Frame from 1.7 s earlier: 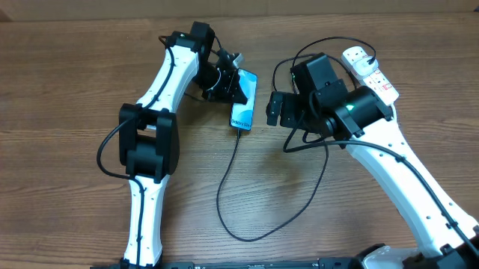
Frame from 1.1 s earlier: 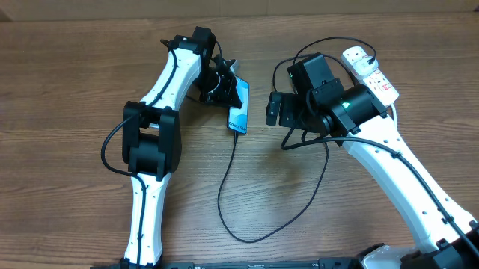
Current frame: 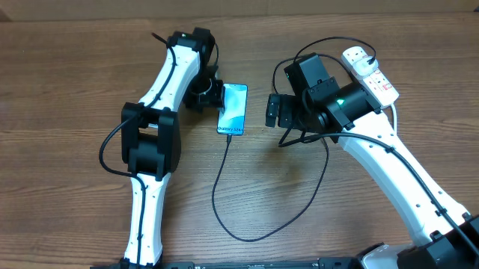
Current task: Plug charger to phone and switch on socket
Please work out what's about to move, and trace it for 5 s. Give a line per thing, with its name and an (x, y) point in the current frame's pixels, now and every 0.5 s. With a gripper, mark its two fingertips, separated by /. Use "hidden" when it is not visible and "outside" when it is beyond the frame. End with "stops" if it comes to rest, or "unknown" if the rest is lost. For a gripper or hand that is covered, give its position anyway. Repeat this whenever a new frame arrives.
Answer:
robot's left gripper: (204, 111)/(222, 110) (183, 63)/(220, 60) (174, 57)/(214, 54) stops
robot's right gripper: (270, 114)/(308, 119) (310, 92)/(348, 103) (382, 49)/(415, 67) (390, 63)/(419, 80) (382, 69)/(410, 86) (380, 70)/(408, 88) (380, 71)/(407, 89) (378, 72)/(404, 90) (374, 78)/(401, 96) (403, 57)/(438, 83) (366, 81)/(411, 99)

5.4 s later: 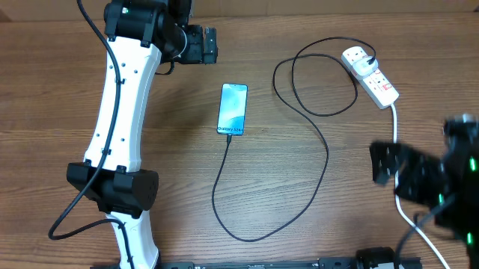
robot's right gripper: (373, 146)/(420, 160) (374, 174)/(421, 189) (371, 175)/(418, 191) (357, 163)/(399, 165) (346, 162)/(385, 161) (343, 151)/(382, 147) (339, 150)/(378, 143) (338, 152)/(377, 147) (338, 153)/(379, 146) stops

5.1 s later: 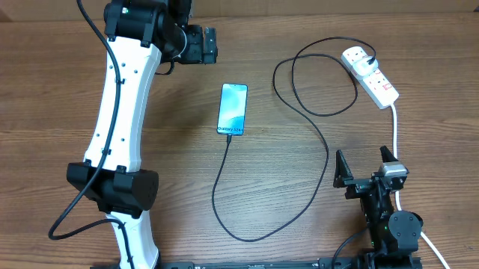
robot's left gripper: (173, 56)/(213, 54) (173, 56)/(213, 54) (173, 59)/(213, 56) (162, 81)/(203, 79) (123, 137)/(164, 129) (138, 143)/(176, 143) (140, 149)/(179, 152) (145, 153)/(183, 160) (138, 155)/(178, 161) (130, 155)/(170, 157) (125, 159)/(163, 155)

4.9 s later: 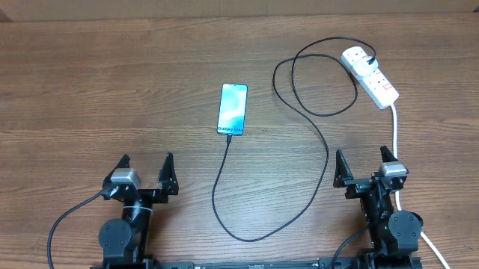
robot's left gripper: (128, 156)/(166, 155) (119, 160)/(159, 156) stops

